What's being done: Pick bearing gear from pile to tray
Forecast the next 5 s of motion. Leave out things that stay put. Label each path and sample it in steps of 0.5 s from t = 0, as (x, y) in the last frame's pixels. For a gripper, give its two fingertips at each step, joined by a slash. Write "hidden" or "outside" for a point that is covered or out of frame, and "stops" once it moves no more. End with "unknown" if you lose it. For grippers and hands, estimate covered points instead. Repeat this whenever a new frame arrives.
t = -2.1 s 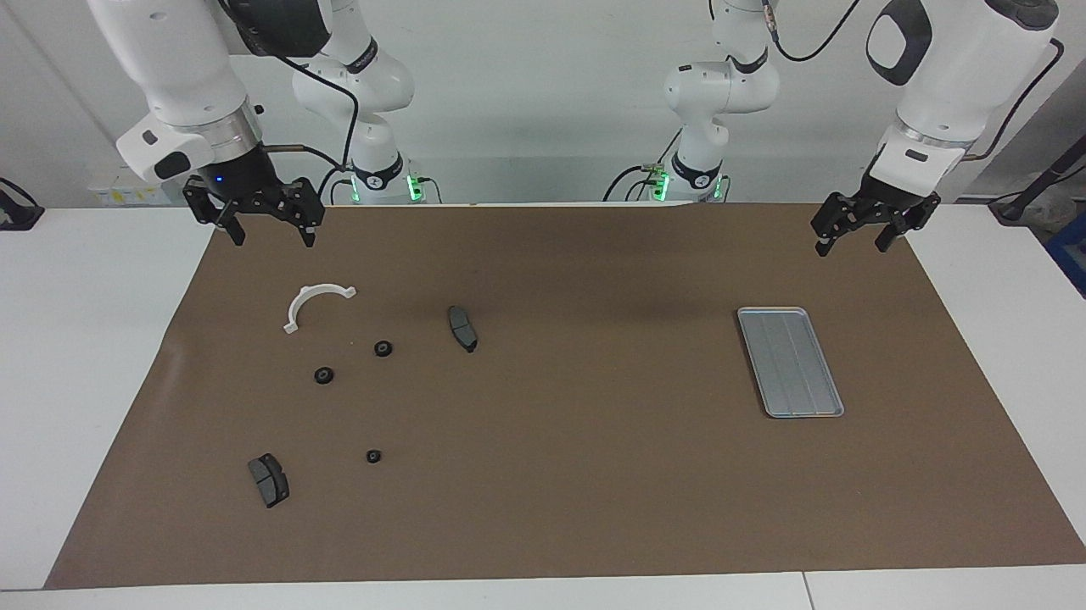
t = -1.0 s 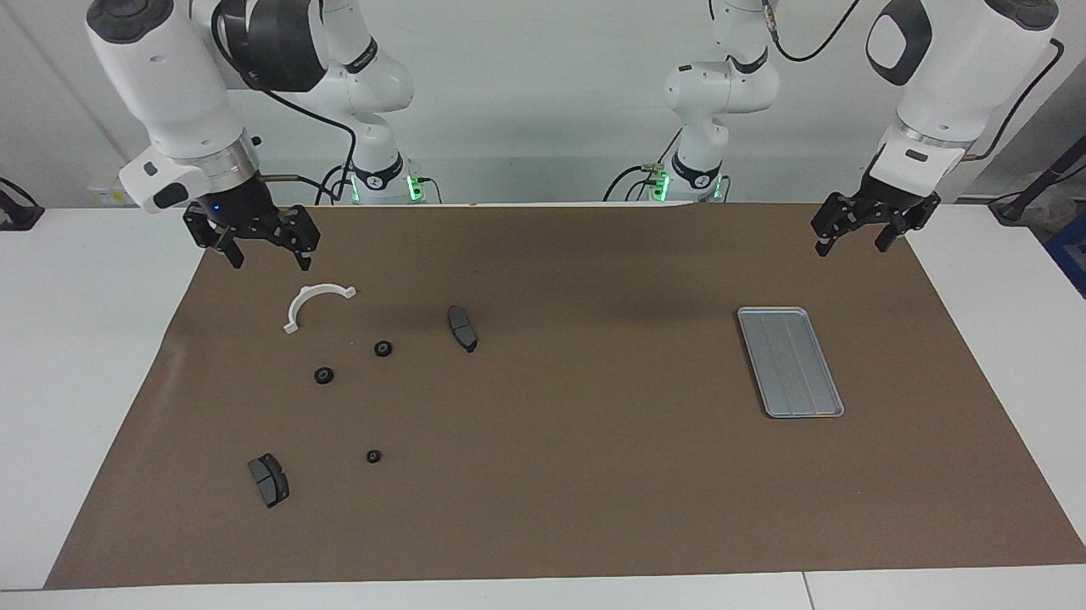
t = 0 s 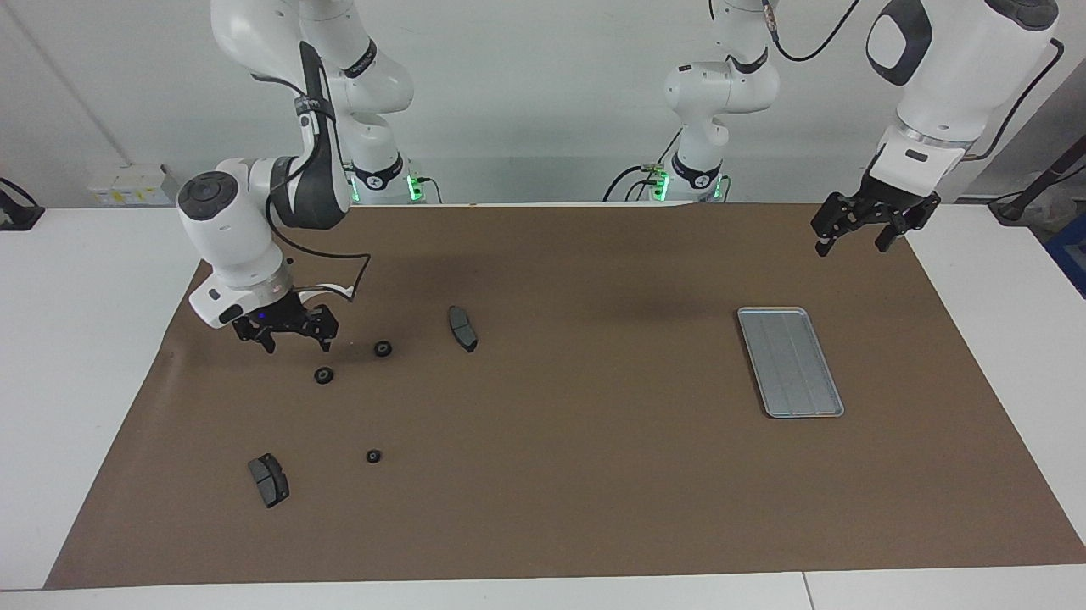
black bearing gear: (324, 374) (324, 374) (324, 374) (324, 374) (326, 374) (349, 365) (434, 347) (509, 345) (557, 350) stops
robot's right gripper: (274, 348)/(325, 347) (284, 374)/(333, 372) (294, 378)/(339, 376) (303, 379)/(337, 378) (313, 380)/(331, 379) (337, 367)/(355, 367) (428, 348)/(445, 350) (500, 347)/(517, 349) (551, 352)/(568, 356) (536, 346)/(572, 355) (469, 345)/(514, 355)

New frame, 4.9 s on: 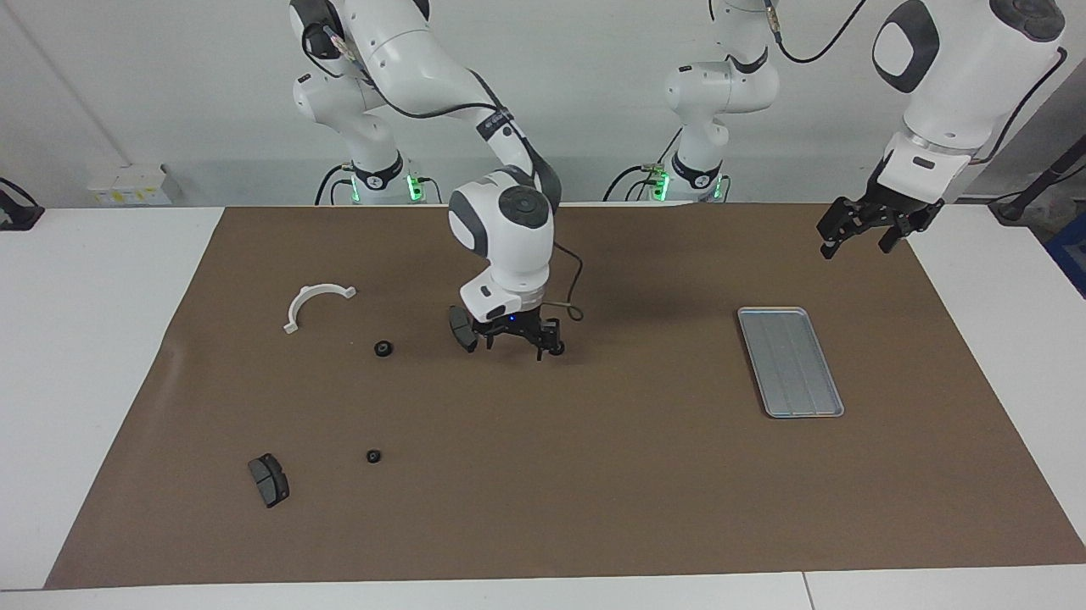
black bearing gear: (557, 347) (557, 347) (557, 347) (557, 347) (557, 347) (557, 347) (557, 347) (557, 347) (557, 347) (575, 350) (668, 366)
black bearing gear: (383, 349) (383, 349) (383, 349) (383, 349) (383, 349) (383, 349) (383, 349) (383, 349) (392, 352) (426, 347) (484, 345)
robot's left gripper: (830, 253)/(884, 247) (734, 306)/(786, 299) (635, 340)/(681, 333) (564, 337)/(608, 331) (547, 339)/(592, 335) (545, 351)/(588, 347) (535, 349)/(576, 346) (544, 348)/(569, 347) (549, 348)/(565, 346) (559, 349)/(576, 347) (659, 367)/(677, 363)
robot's right gripper: (492, 347)/(538, 358) (419, 341)/(465, 349) (381, 343)/(426, 349) (361, 347)/(406, 352) (365, 347)/(401, 351) (362, 347)/(392, 351) (372, 348)/(391, 350) (377, 349)/(393, 351) (381, 352)/(398, 354) (416, 346)/(433, 348) (477, 344)/(494, 346)

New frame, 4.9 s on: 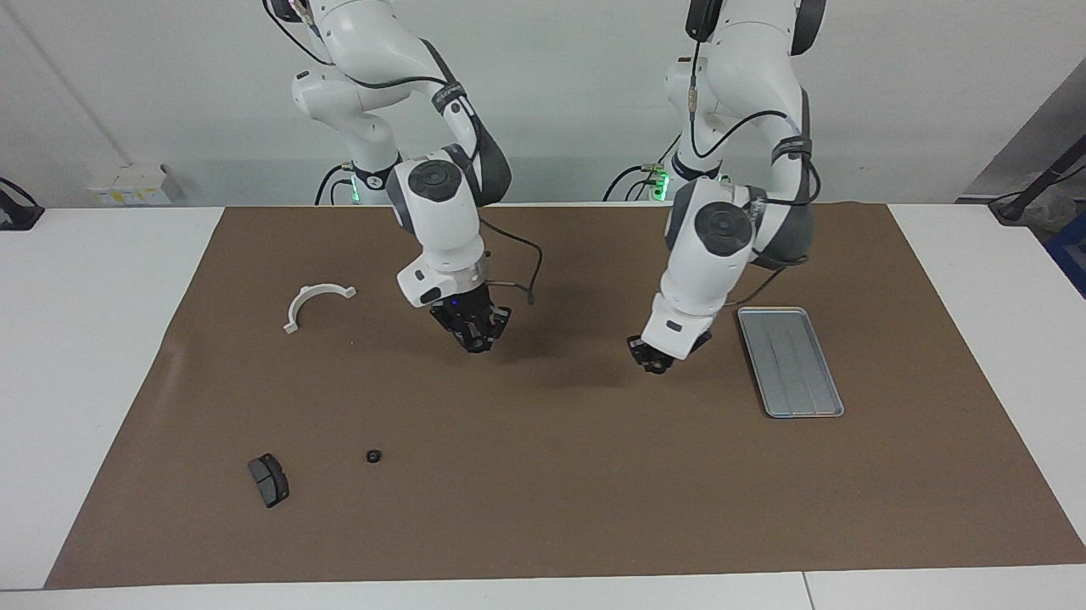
black bearing gear: (655, 366) (762, 363) (777, 364) (787, 367) stops
black bearing gear: (477, 346) (533, 341) (544, 338) stops
robot's left gripper: (643, 367)/(660, 363) (754, 361)/(773, 360) (785, 363)/(803, 365) (780, 362)/(799, 365) (780, 352)/(813, 357) (721, 350)/(752, 351) (617, 335)/(661, 330) (546, 330)/(588, 323) (534, 346)/(574, 339) (531, 349)/(567, 343) (533, 348)/(561, 344)
robot's right gripper: (467, 345)/(485, 347) (525, 340)/(542, 344) (544, 336)/(560, 340) (536, 336)/(563, 343) (483, 354)/(528, 365) (406, 393)/(455, 401) (358, 436)/(403, 444) (349, 449)/(385, 457) (358, 449)/(387, 456) (361, 455)/(384, 461) (357, 459)/(377, 464)

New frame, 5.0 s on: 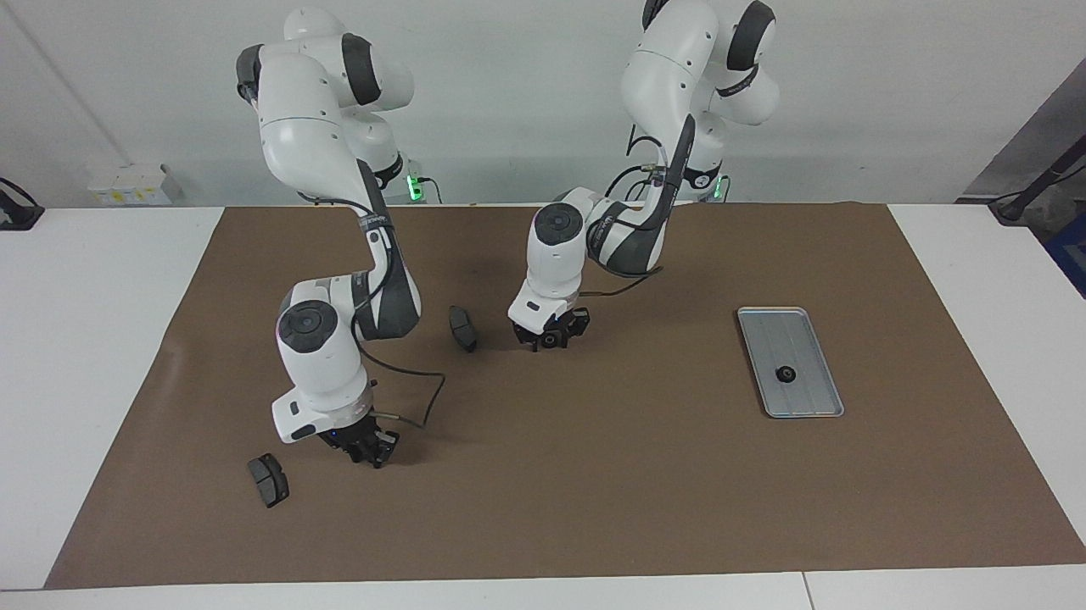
black bearing gear: (550, 341) (550, 341) (550, 341) (551, 344) (650, 349) (745, 346) (787, 335) stops
small black bearing gear: (373, 456) (373, 456) (378, 456) (382, 415) (431, 380) (492, 347) (545, 341) (564, 346) stops
robot's left gripper: (534, 348)/(561, 344) (538, 346)/(558, 344) (539, 345)/(555, 343) (545, 348)/(561, 346) (626, 362)/(643, 358) (753, 346)/(772, 347) (794, 335)/(811, 338) (781, 331)/(801, 335) (777, 327)/(808, 333) (700, 327)/(732, 327) (610, 327)/(642, 321)
robot's right gripper: (357, 459)/(377, 464) (361, 459)/(374, 463) (370, 456)/(383, 459) (375, 417)/(388, 419) (402, 377)/(414, 380) (488, 347)/(500, 350) (546, 340)/(557, 343) (557, 347)/(577, 352) (519, 352)/(564, 363) (425, 334)/(474, 345) (291, 293)/(348, 300)

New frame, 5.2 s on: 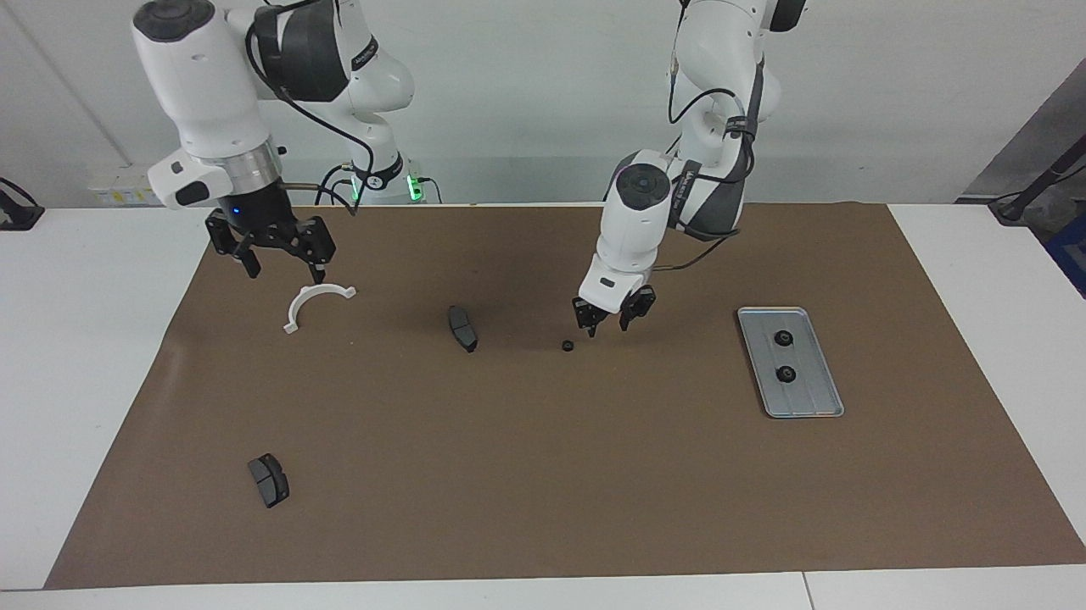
small black bearing gear: (567, 346) (567, 346) (567, 346) (567, 346) (567, 346) (567, 346) (587, 356) (689, 359) (768, 349) (780, 341) (765, 342)
robot's left gripper: (590, 333)/(620, 327) (550, 344)/(579, 338) (553, 350)/(581, 344) (558, 353)/(582, 348) (559, 351)/(577, 348) (561, 351)/(572, 349) (576, 358)/(587, 355) (680, 365)/(692, 363) (772, 349)/(784, 350) (778, 338)/(790, 340) (764, 335)/(791, 336)
robot's right gripper: (256, 272)/(317, 278) (237, 256)/(299, 262) (251, 246)/(311, 251) (253, 240)/(314, 245) stops

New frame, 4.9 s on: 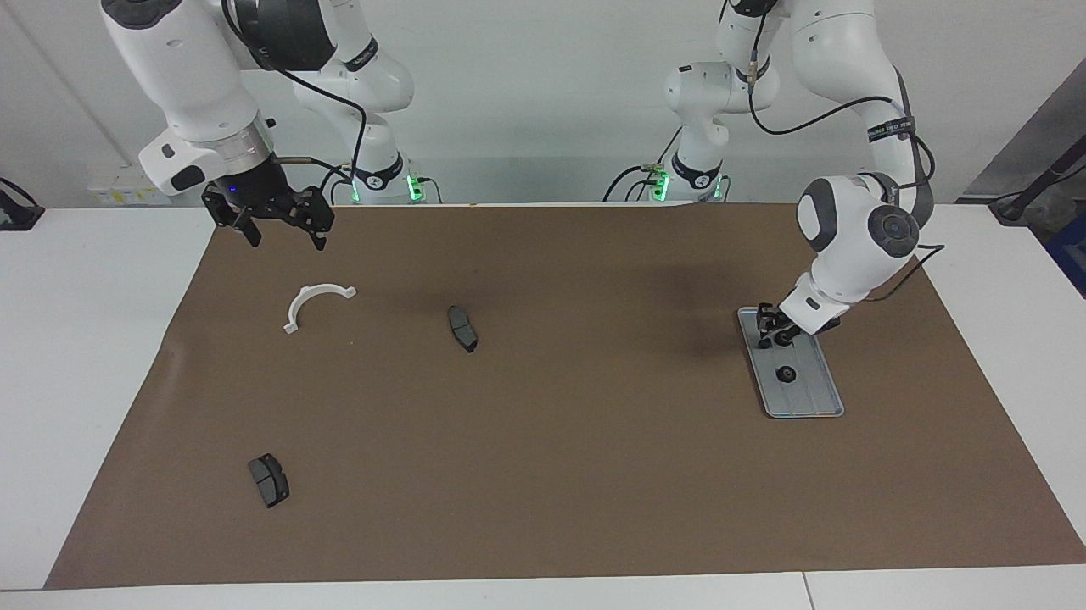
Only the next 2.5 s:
robot's left gripper: (766, 334)/(788, 336) (779, 331)/(819, 334) (800, 316)/(855, 319) (820, 297)/(878, 299) (830, 281)/(889, 283) (826, 265)/(885, 268)

